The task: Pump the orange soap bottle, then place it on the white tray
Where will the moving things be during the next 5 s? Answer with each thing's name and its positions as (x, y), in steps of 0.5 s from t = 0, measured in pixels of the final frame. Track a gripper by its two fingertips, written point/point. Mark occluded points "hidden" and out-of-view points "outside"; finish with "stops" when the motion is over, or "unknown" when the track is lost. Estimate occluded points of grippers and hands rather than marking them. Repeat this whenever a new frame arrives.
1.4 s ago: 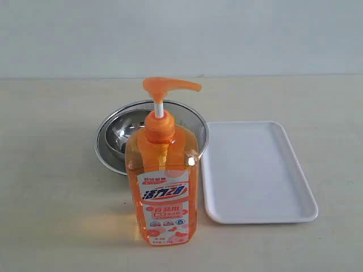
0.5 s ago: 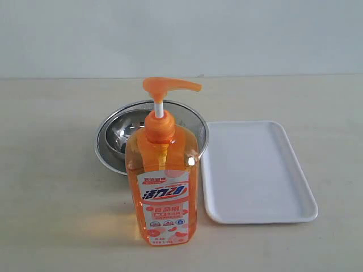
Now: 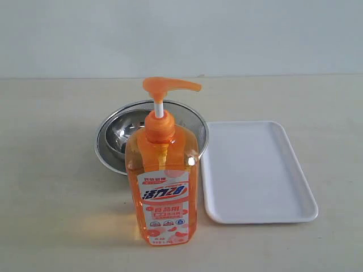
robot's right gripper: outside outside outside outside outside outside outside outside outside outside (329, 106)/(329, 106)

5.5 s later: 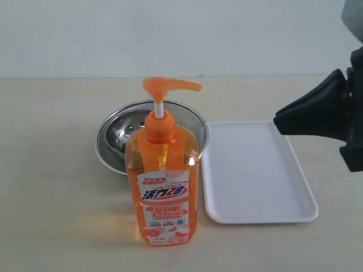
robot's left gripper: outside outside outside outside outside outside outside outside (35, 74)/(60, 84) (45, 58)/(69, 71) (24, 34)/(53, 71)
robot's right gripper: (277, 122)/(277, 122) (251, 139)/(262, 114) (244, 138)/(259, 109) (243, 136)/(259, 108) (243, 133)/(260, 105) (243, 130)/(260, 103) (243, 128)/(261, 103) (247, 126)/(254, 115) (259, 133)/(259, 132) (262, 140)/(262, 139) (264, 141)/(264, 141)

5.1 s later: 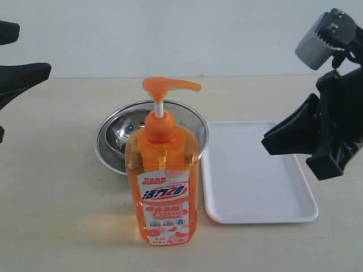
orange soap pump bottle: (163, 171) (163, 171) (163, 171) (163, 171) (165, 169) (167, 166) (168, 163) (167, 163) (160, 166) (165, 166) (175, 173)
robot's left gripper: (22, 32)/(51, 70) (55, 99)/(74, 132) (81, 142)/(98, 176) (103, 165)/(118, 200) (126, 163)/(138, 194) (131, 148)/(144, 184) (132, 134)/(150, 171) (144, 146)/(159, 182) (146, 152)/(161, 184) (153, 154)/(168, 186) (163, 162)/(175, 192)
robot's right gripper: (266, 144)/(266, 143) (262, 160)/(262, 160) (253, 168)/(253, 168) (246, 161)/(246, 161) (220, 182)/(220, 182) (214, 179)/(214, 179) (208, 170)/(208, 170) (203, 168)/(203, 168) (186, 182)/(186, 182) (192, 178)/(192, 177) (199, 152)/(199, 152)

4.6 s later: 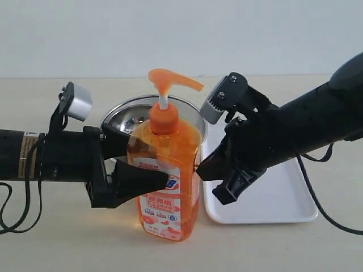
orange soap pump bottle: (166, 165) (177, 174) (189, 183) (193, 186) (196, 184) (212, 182) (215, 182) (210, 189) (204, 197) (201, 202) (201, 202)
white rectangular tray: (258, 172) (260, 172) (263, 172) (264, 172) (264, 172) (269, 169) stops
robot's left gripper: (154, 153)/(170, 186) (170, 170)/(180, 204) (174, 173)/(185, 209) (174, 173)/(185, 209) (171, 172)/(184, 206) (169, 185)/(171, 190) (169, 188)/(170, 191) (146, 187)/(162, 218) (151, 190)/(166, 222) (149, 191)/(164, 223) (141, 188)/(157, 219)
robot's right gripper: (194, 174)/(195, 174) (193, 152)/(193, 152) (193, 149)/(193, 149) (193, 148)/(193, 148) (198, 146)/(198, 146) (212, 130)/(212, 130) (217, 140)/(217, 140) (214, 150)/(214, 150) (202, 162)/(202, 162) (224, 140)/(224, 140) (258, 157)/(258, 157)

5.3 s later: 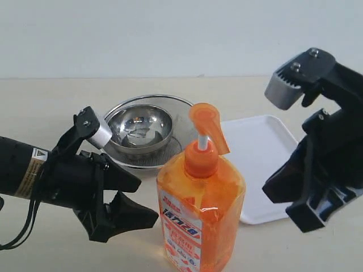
robot's left gripper: (141, 188)/(157, 219) (128, 182)/(145, 215) (138, 159)/(147, 170) (153, 144)/(155, 146) (175, 149)/(176, 150) (172, 171)/(173, 173) (170, 172)/(171, 174) (169, 195)/(169, 197) (148, 179)/(150, 184) (126, 213)/(135, 254) (123, 219)/(135, 264)
robot's right gripper: (269, 186)/(269, 186) (246, 220)/(246, 220) (244, 213)/(244, 213) (243, 217)/(243, 217) (242, 204)/(242, 204) (241, 192)/(241, 192) (235, 194)/(235, 194) (236, 178)/(236, 178) (234, 188)/(234, 188) (244, 194)/(244, 194) (244, 194)/(244, 194)

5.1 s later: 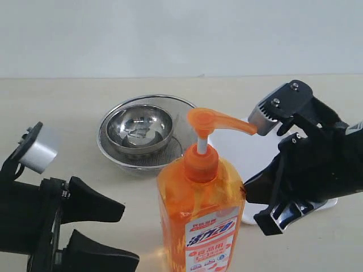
orange soap pump bottle: (202, 208) (202, 208) (202, 208) (202, 208) (202, 208) (204, 205) (208, 201) (210, 199) (205, 196) (187, 200) (172, 209)
robot's left gripper: (125, 215)/(138, 263) (132, 198)/(150, 249) (149, 207)/(163, 261) (153, 199)/(167, 254) (156, 194)/(171, 247) (180, 189)/(197, 242) (206, 186)/(226, 233) (211, 187)/(229, 230) (209, 188)/(227, 229) (186, 181)/(203, 222) (154, 195)/(172, 239)
robot's right gripper: (244, 194)/(244, 194) (244, 191)/(244, 191) (244, 188)/(244, 188) (244, 186)/(244, 186) (243, 184)/(243, 184) (242, 183)/(242, 183) (237, 190)/(237, 190) (240, 188)/(240, 188) (244, 185)/(244, 185) (247, 177)/(247, 177) (248, 169)/(248, 169)

